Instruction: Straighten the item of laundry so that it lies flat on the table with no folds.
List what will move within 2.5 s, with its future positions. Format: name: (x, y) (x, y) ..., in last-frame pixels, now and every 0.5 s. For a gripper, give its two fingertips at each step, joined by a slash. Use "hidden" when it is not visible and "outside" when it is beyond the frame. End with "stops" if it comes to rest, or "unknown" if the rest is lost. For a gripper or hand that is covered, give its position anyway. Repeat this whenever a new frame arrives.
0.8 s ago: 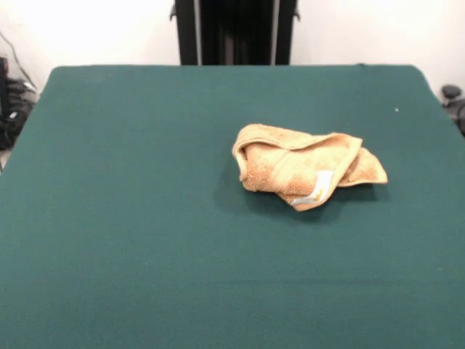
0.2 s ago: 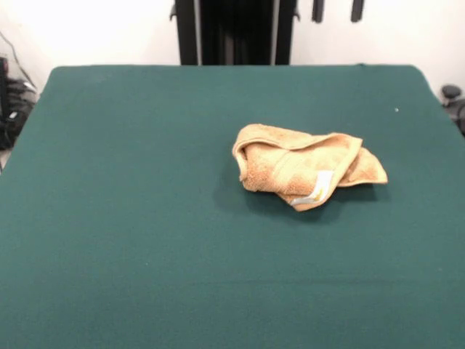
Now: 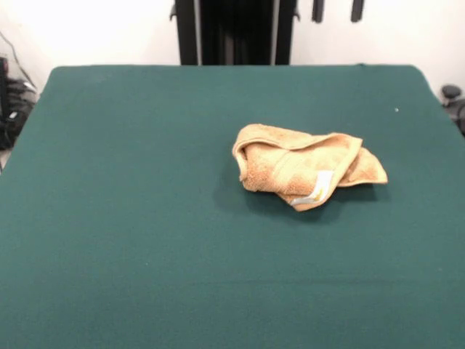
gripper: (352, 36)/(324, 37) (339, 77)/(311, 78) (340, 98)/(311, 98) (348, 122)/(318, 121) (346, 145)/(317, 145) (355, 154)/(326, 156)

